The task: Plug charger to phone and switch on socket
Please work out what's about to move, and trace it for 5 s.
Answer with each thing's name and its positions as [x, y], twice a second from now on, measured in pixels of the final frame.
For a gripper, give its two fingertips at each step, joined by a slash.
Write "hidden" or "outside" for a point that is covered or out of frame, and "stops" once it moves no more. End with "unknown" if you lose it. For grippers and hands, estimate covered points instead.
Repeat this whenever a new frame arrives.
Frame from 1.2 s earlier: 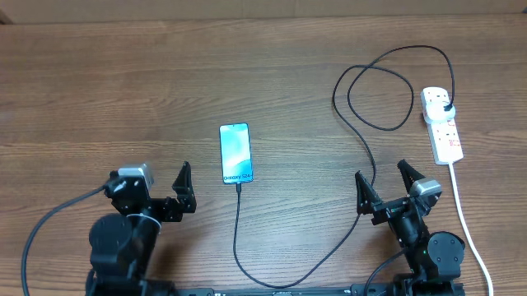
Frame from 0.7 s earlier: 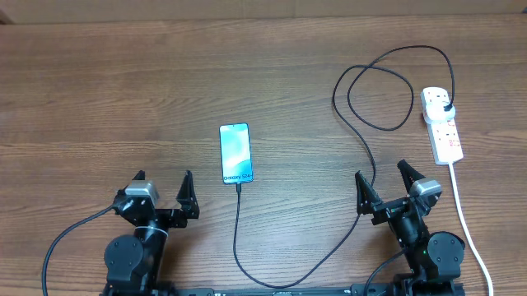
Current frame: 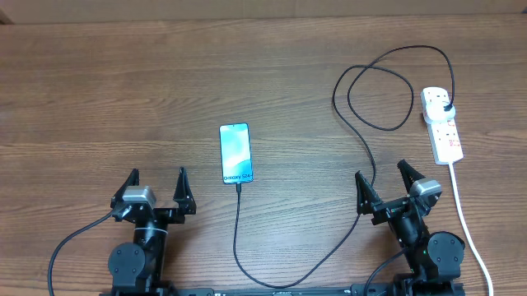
robot's left gripper: [138, 170]/[182, 169] [140, 171]/[184, 170] [146, 171]/[191, 175] stops

